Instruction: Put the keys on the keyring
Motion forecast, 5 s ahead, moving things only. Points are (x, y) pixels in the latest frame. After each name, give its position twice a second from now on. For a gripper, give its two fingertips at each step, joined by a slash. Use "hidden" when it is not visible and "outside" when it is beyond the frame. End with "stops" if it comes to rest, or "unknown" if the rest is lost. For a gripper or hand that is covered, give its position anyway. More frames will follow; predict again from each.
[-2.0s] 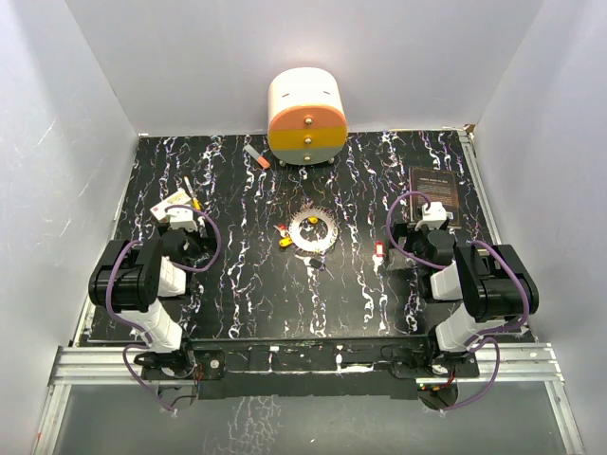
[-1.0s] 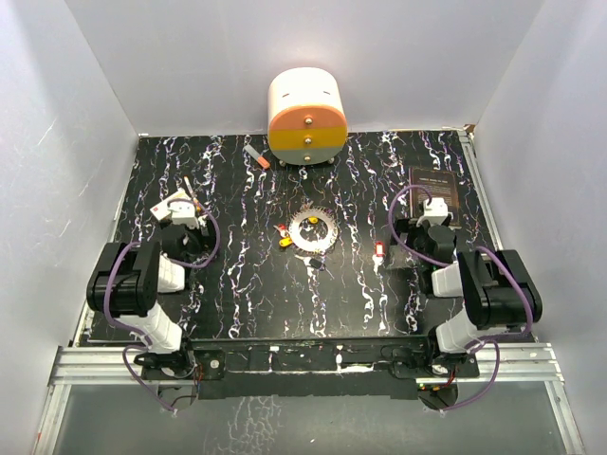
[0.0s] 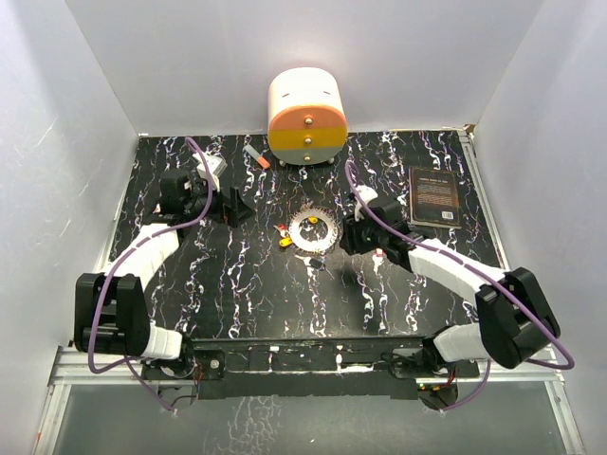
large metal keyring disc with tagged keys: (313, 230) (313, 230) (313, 230) (313, 230) (313, 230) (313, 230) (311, 229) (312, 229) (311, 232) (311, 240) (313, 254)
robot's left gripper: (235, 202)/(256, 212) (238, 206)/(258, 214) (238, 207)/(258, 215) (238, 209)/(258, 216) (238, 209)/(258, 217) (238, 210)/(258, 217) (238, 210)/(258, 217) (238, 210)/(258, 217) (247, 197)/(266, 207) (258, 182)/(275, 194) (274, 188)/(286, 202)
robot's right gripper: (340, 244)/(349, 240) (326, 242)/(337, 238) (330, 244)/(337, 241) (328, 246)/(336, 244) (329, 247)/(336, 247) (327, 246)/(334, 247) (326, 246)/(333, 247) (328, 244)/(331, 245) (333, 243)/(335, 243) (322, 232)/(323, 230) (314, 230)/(315, 229)

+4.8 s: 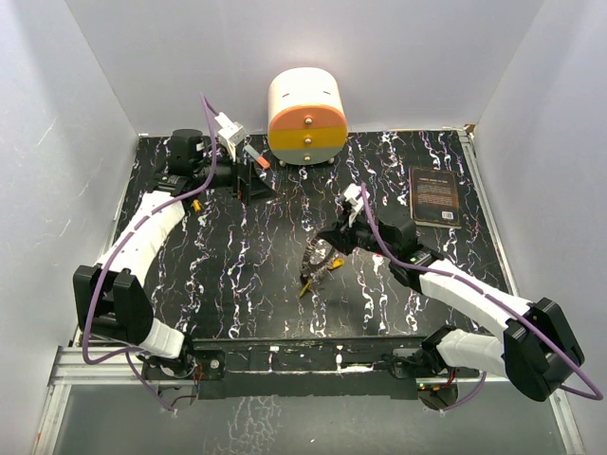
large metal keyring disc with tagged keys: (318, 255) (304, 252) (303, 248) (303, 247) (301, 248) (297, 245) stops
robot's left gripper: (263, 181)/(278, 194) (281, 200)/(291, 215) (286, 203)/(292, 216) (289, 213)/(291, 223) (294, 220)/(295, 230) (295, 226)/(296, 235) (299, 237)/(300, 246) (289, 225)/(296, 238) (286, 219)/(296, 235) (296, 225)/(302, 240) (288, 218)/(297, 234)
robot's right gripper: (318, 231)/(319, 229) (306, 230)/(307, 229) (305, 224)/(306, 223) (305, 222)/(306, 221) (302, 224)/(303, 223) (298, 223)/(299, 222) (290, 224)/(291, 223) (294, 226)/(295, 226) stops

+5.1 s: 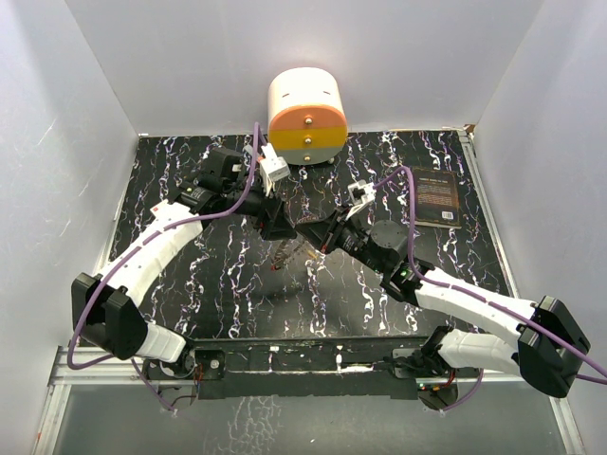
robot's left gripper: (288, 218)/(297, 234) (293, 227)/(295, 233) (295, 232)/(295, 234) (295, 231)/(295, 233) (295, 231)/(297, 235) (295, 232)/(297, 239) (299, 241)/(298, 249) (298, 239)/(298, 243) (299, 238)/(299, 241) (300, 236)/(299, 243) (302, 233)/(302, 242)

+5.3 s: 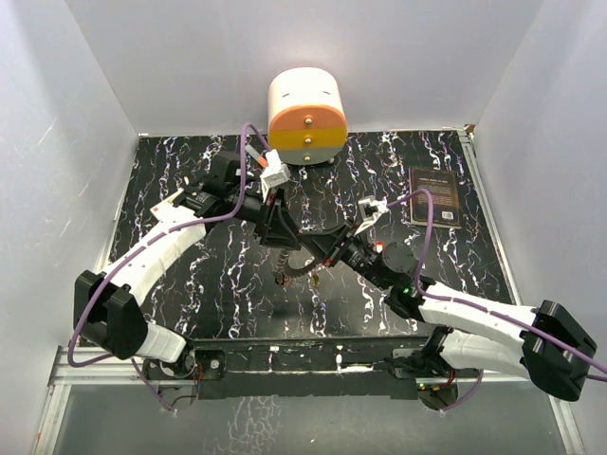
large metal keyring disc with tagged keys: (301, 255) (299, 260) (300, 260) (301, 260) (302, 260) (299, 260) (294, 265) (293, 271) stops
robot's left gripper: (304, 238)/(302, 247) (302, 242)/(302, 247) (302, 243)/(302, 246) (302, 244)/(302, 245) (301, 244)/(301, 246) (298, 245)/(298, 246) (295, 250)/(295, 251) (295, 259)/(295, 260) stops
robot's right gripper: (298, 233)/(299, 232) (298, 233)/(299, 233) (299, 233)/(300, 232) (299, 233)/(300, 232) (301, 231)/(305, 229) (331, 223)/(339, 220) (313, 231)/(317, 227) (295, 248)/(298, 244) (293, 251)/(296, 247) stops

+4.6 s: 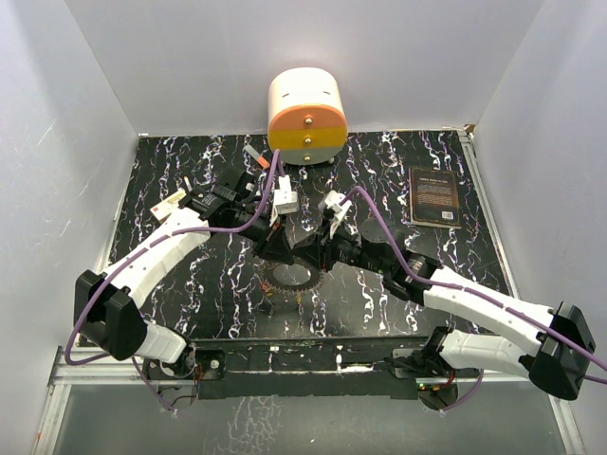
large metal keyring disc with tagged keys: (292, 274) (292, 274) (293, 273) (293, 273) (294, 272) (295, 270) (298, 267) (297, 266) (301, 266) stops
robot's right gripper: (291, 249)/(293, 246) (290, 250)/(293, 246) (292, 248)/(293, 246) (292, 247)/(294, 244) (291, 250)/(294, 246) (295, 248)/(296, 247) (296, 246)/(298, 244) (294, 246)/(296, 245) (296, 245)/(297, 244) (299, 246)/(300, 244) (308, 247)/(309, 246)

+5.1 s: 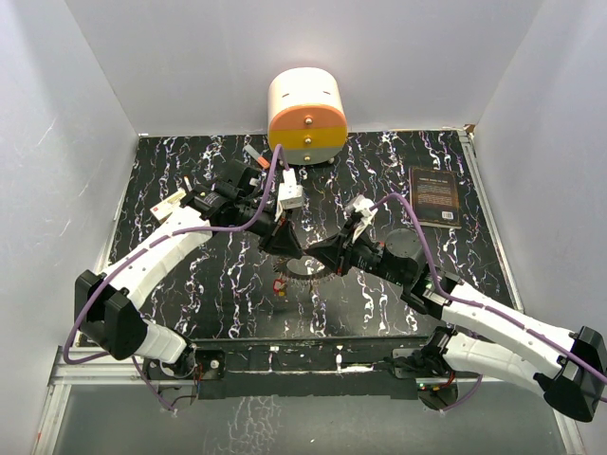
large metal keyring disc with tagged keys: (305, 265) (304, 265) (300, 266) (300, 272) (292, 281) (287, 283) (287, 283) (287, 283) (298, 280) (316, 281) (319, 281)
robot's left gripper: (301, 254)/(301, 255) (300, 255)/(300, 256) (299, 253)/(299, 256) (300, 251)/(301, 257) (301, 254)/(301, 259) (260, 209)/(263, 214) (214, 197)/(232, 208) (209, 195)/(228, 205) (206, 195)/(226, 205) (207, 195)/(227, 205) (215, 200)/(234, 210)
robot's right gripper: (308, 247)/(309, 246) (307, 248)/(308, 247) (301, 251)/(302, 250) (301, 253)/(302, 251) (302, 247)/(303, 246) (308, 254)/(310, 253) (269, 275)/(274, 266) (241, 283)/(243, 275) (263, 275)/(265, 270) (297, 260)/(301, 255) (299, 250)/(303, 245)

